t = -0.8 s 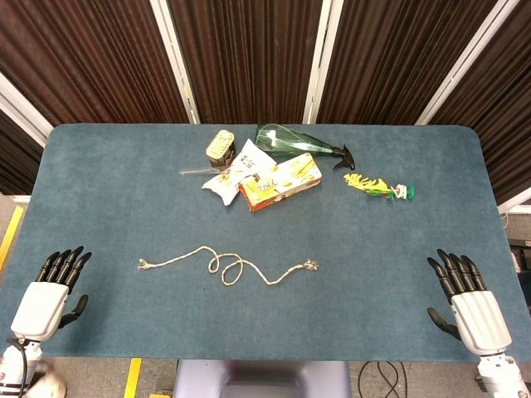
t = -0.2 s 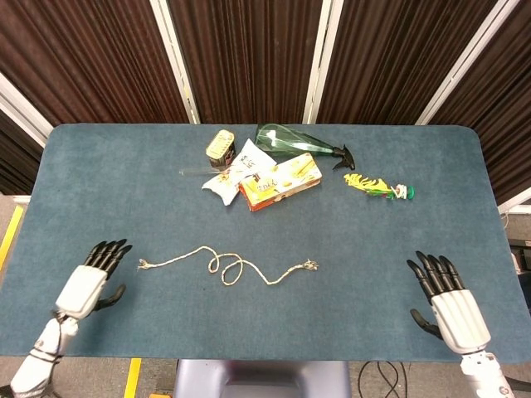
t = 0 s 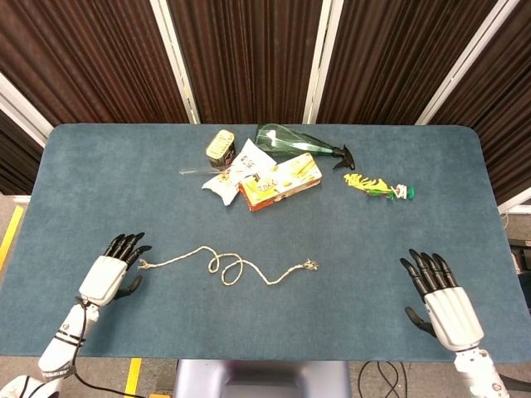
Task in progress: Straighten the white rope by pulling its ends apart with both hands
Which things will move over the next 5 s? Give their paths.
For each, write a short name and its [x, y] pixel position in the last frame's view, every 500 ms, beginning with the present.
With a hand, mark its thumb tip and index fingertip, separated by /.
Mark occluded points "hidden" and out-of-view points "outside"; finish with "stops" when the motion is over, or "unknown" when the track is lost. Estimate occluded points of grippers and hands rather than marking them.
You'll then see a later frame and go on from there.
white rope: [229, 265] [229, 265] [229, 265] [229, 265] [227, 265] [225, 265] [223, 265] [223, 265] [224, 265] [232, 262] [247, 260]
left robot hand: [140, 277]/[151, 247] [146, 273]/[153, 255] [148, 270]/[151, 261] [148, 269]/[149, 263] [143, 273]/[144, 267] [134, 272]/[134, 266] [130, 270]/[131, 265] [130, 270]/[131, 265] [129, 269]/[130, 264] [115, 263]/[116, 256] [103, 260]/[104, 253]
right robot hand: [407, 308]/[401, 259] [404, 308]/[397, 259] [406, 307]/[399, 259] [406, 304]/[398, 256] [379, 295]/[363, 252] [337, 281]/[325, 262] [309, 269]/[300, 256] [303, 268]/[299, 260] [307, 269]/[303, 261] [348, 262]/[345, 254] [392, 261]/[390, 253]

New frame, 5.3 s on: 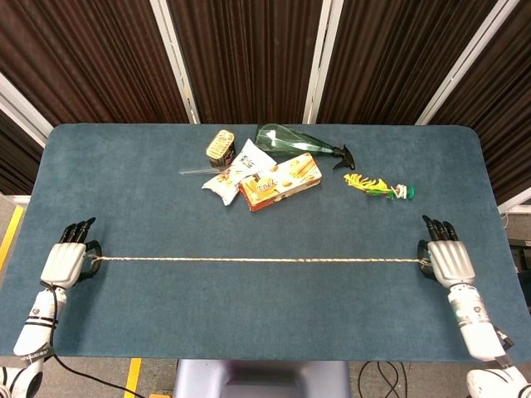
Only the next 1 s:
left robot hand: [99, 261]/[100, 255] [107, 265]/[108, 259] [100, 264]/[103, 230]
right robot hand: [421, 265]/[420, 258] [417, 270]/[416, 264] [424, 272]/[416, 239]

